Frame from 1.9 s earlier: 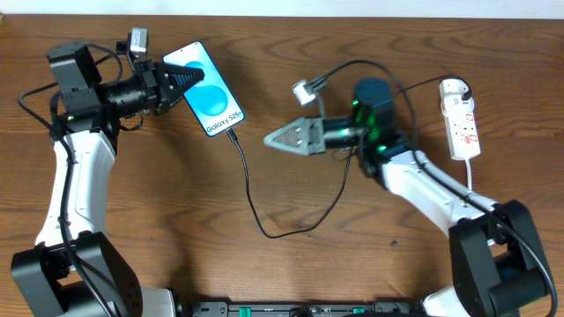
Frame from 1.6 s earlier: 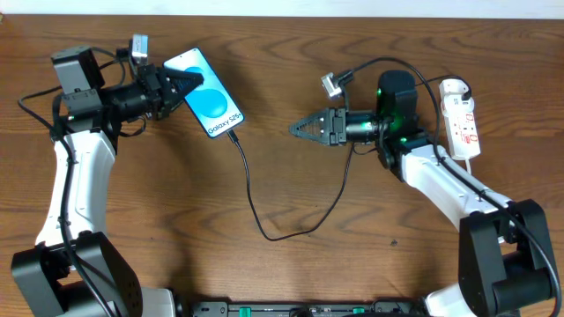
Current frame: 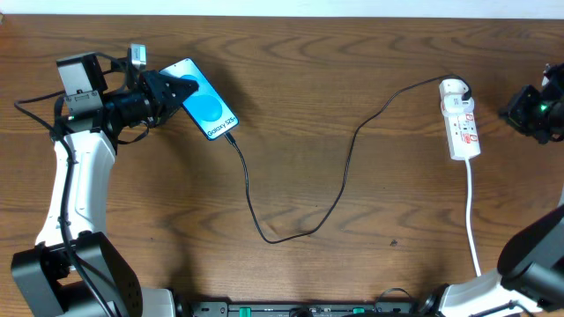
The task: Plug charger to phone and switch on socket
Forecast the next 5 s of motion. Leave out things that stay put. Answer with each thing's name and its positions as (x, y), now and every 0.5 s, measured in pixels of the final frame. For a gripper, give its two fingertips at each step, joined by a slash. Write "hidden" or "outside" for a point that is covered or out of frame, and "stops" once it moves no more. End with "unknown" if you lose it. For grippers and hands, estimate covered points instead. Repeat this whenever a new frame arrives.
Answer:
blue-screen smartphone: (199, 100) (199, 104) (213, 123) (217, 138) (218, 142) (214, 144) stops
black charging cable: (343, 185) (345, 186) (354, 190) (358, 193) stops
robot's left gripper: (196, 85)/(196, 85) (192, 90)/(192, 89) (208, 114)/(209, 114) (212, 130)/(213, 130) (208, 137)/(213, 130) (184, 152)/(194, 143) (159, 134)/(171, 126) (160, 117)/(182, 103) (156, 123)/(189, 102) stops
robot's right gripper: (502, 110)/(502, 110) (487, 120)/(487, 120) (485, 120)/(485, 120) (485, 120)/(485, 120) (485, 120)/(485, 120) (485, 120)/(485, 120) (489, 111)/(489, 111) (482, 116)/(482, 116) (476, 113)/(476, 113) stops

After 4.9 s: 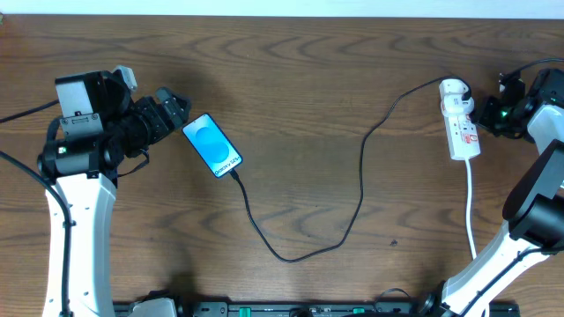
robot's right gripper: (473, 114)/(473, 114) (471, 114)/(471, 114) (470, 115)/(470, 115) (469, 115)/(469, 115) (468, 115)/(468, 115) (468, 115)/(468, 115) (425, 114)/(425, 114) (427, 114)/(427, 114) (444, 117)/(457, 122) (450, 142)/(502, 145) (448, 195)/(511, 191)

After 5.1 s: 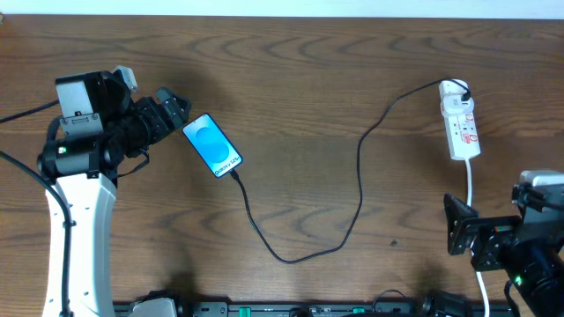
robot's left gripper: (156, 123)/(189, 102) (156, 123)/(189, 102) (156, 123)/(189, 102) (156, 123)/(189, 102) (151, 124)/(185, 102) (113, 128)/(154, 105) (123, 148)/(173, 144) (141, 178)/(188, 177) stops
robot's right gripper: (447, 196)/(511, 191) (418, 176)/(477, 161) (395, 186)/(445, 173) stops

